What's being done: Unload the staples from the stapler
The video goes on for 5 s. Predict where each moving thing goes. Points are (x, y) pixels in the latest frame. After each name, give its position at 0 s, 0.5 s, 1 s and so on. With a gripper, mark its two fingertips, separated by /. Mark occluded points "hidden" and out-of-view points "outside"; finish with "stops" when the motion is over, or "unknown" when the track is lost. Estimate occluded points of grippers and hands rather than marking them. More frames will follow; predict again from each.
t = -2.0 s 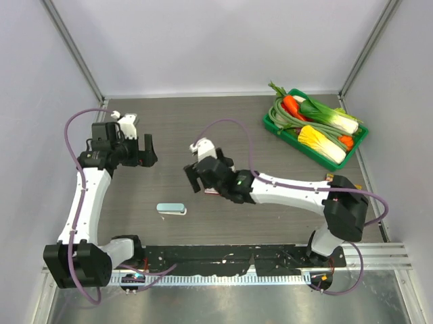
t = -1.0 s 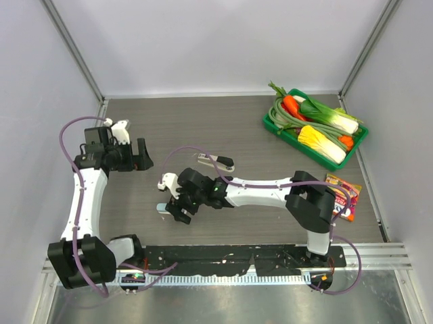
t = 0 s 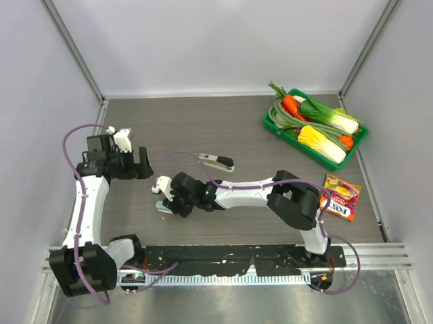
light blue stapler: (170, 209) (182, 178) (180, 166) (175, 159) (176, 160) (176, 162) (179, 167) (183, 174) (189, 182) (182, 176) (175, 169)
robot's left gripper: (130, 172)/(152, 172) (131, 167)/(153, 166) (155, 174)/(174, 179) (162, 171)/(177, 178) (168, 172)/(183, 180) (172, 177)/(176, 178) (165, 178)/(167, 180) (160, 179)/(162, 181) (161, 174)/(163, 176) (162, 170)/(173, 181) (149, 155)/(168, 164)
robot's right gripper: (175, 212)/(177, 205) (182, 187)/(187, 182) (183, 172)/(189, 170) (178, 165)/(183, 165) (176, 168)/(181, 168) (176, 168)/(181, 168) (179, 174)/(184, 173) (186, 187)/(190, 185) (190, 194)/(195, 191) (183, 181)/(188, 178) (174, 172)/(179, 169)

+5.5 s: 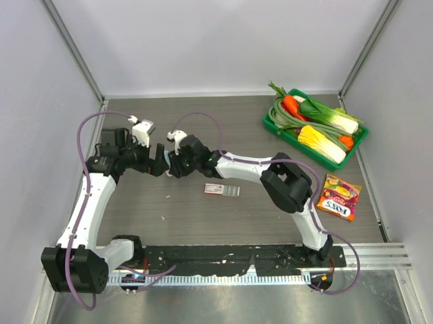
light blue stapler: (168, 163) (161, 166) (157, 168) hidden hidden hidden (157, 168) stops
beige and black stapler: hidden hidden hidden hidden (216, 162) (216, 162) (215, 161) (214, 160) (210, 162) (206, 163) (210, 160)
robot's left gripper: (148, 159)/(169, 166) (131, 155)/(154, 156) (132, 160)/(155, 160) (139, 161)/(161, 163) (152, 163)/(172, 169) (158, 165)/(178, 173) (163, 162)/(183, 171) (165, 161)/(185, 171) (167, 161)/(186, 171) (174, 167)/(190, 175) (173, 164)/(190, 172)
robot's right gripper: (171, 173)/(176, 169) (167, 177)/(173, 172) (166, 181)/(178, 170) (203, 153)/(218, 141) (213, 162)/(227, 150) (218, 166)/(228, 157) (218, 165)/(223, 160) (216, 169)/(223, 164) (213, 168)/(219, 165) (202, 163)/(208, 162) (209, 162)/(216, 160)

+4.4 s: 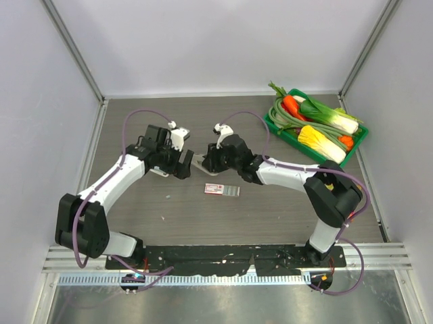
beige and black stapler: (206, 164) (209, 160) (211, 159) (211, 160) (207, 160) (202, 157) (198, 153) (197, 152) (200, 151) (207, 152) (214, 165)
robot's left gripper: (173, 166)/(190, 174) (173, 164)/(190, 173) (170, 163)/(188, 173) (169, 163)/(187, 173) (171, 166)/(188, 175) (179, 168)/(196, 177) (187, 168)/(201, 176) (190, 170)/(196, 174) (187, 170)/(188, 170) (182, 161)/(182, 161) (179, 162)/(180, 163)
robot's right gripper: (203, 164)/(209, 162) (209, 163)/(216, 161) (207, 161)/(216, 158) (209, 165)/(216, 161) (206, 164)/(212, 162) (200, 153)/(206, 153) (197, 158)/(203, 159) (195, 160)/(201, 161) (202, 164)/(207, 165) (211, 168)/(216, 166) (220, 181)/(224, 178)

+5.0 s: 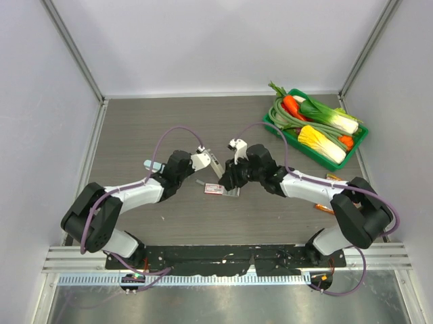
beige and black stapler: (214, 166) (215, 164) (217, 133) (221, 138) (222, 145) stops
robot's left gripper: (179, 162)/(180, 162) (181, 163)/(181, 164) (191, 155)/(197, 162) (171, 152)/(179, 157) (167, 162)/(176, 168) (165, 166)/(174, 171) (161, 165)/(170, 170) (155, 163)/(164, 168) stops
robot's right gripper: (220, 182)/(225, 179) (220, 179)/(225, 176) (219, 143)/(225, 141) (223, 147)/(229, 144) (224, 152)/(230, 149) (218, 150)/(229, 144) (198, 169)/(208, 161) (193, 186)/(202, 178) (192, 192)/(200, 185) (193, 191)/(198, 187) (194, 190)/(196, 188)

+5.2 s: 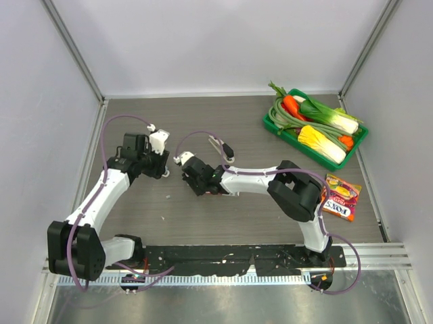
robot's left gripper: (155, 166)/(165, 170) (186, 160)/(194, 167) (209, 162)/(215, 169) (210, 173)/(216, 180) (208, 178)/(213, 185) (201, 173)/(207, 180) (188, 159)/(195, 165) stops
robot's right gripper: (195, 189)/(197, 187) (222, 170)/(225, 169) (245, 176)/(248, 176) (245, 178)/(248, 177) (242, 178)/(245, 178) (233, 186)/(235, 185) (229, 188)/(232, 187) stops

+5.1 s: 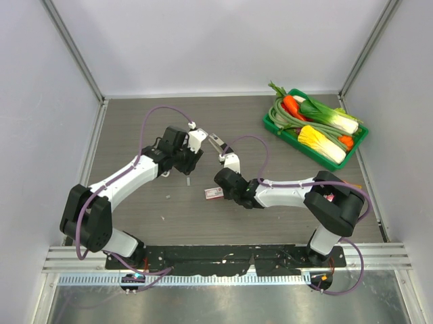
robot's left gripper: (187, 162)/(194, 168) (187, 163)/(194, 168) (187, 163)/(194, 168) (187, 163)/(194, 168) (187, 163)/(194, 168) (187, 163)/(194, 168) (187, 162)/(194, 168) (187, 162)/(194, 168) (182, 161)/(190, 167) (163, 155)/(171, 159) (160, 158)/(169, 162)
robot's right gripper: (226, 188)/(229, 188) (226, 188)/(229, 188) (225, 190)/(229, 189) (226, 188)/(231, 187) (228, 180)/(228, 180) (226, 179)/(226, 179) (227, 182)/(227, 182) (228, 184)/(228, 184) (220, 179)/(226, 177) (195, 179)/(204, 175) (184, 190)/(196, 183)

